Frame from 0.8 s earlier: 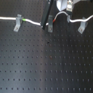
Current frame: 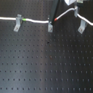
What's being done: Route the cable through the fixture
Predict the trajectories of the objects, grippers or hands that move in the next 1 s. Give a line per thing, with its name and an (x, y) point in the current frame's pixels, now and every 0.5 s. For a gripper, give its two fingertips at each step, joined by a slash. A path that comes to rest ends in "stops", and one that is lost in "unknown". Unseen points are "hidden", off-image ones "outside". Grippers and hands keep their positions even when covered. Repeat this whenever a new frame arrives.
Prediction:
white cable: (49, 22) (51, 21) (51, 22)
robot gripper: (76, 17)/(77, 15) (79, 16)/(80, 14) (79, 16)/(80, 14)

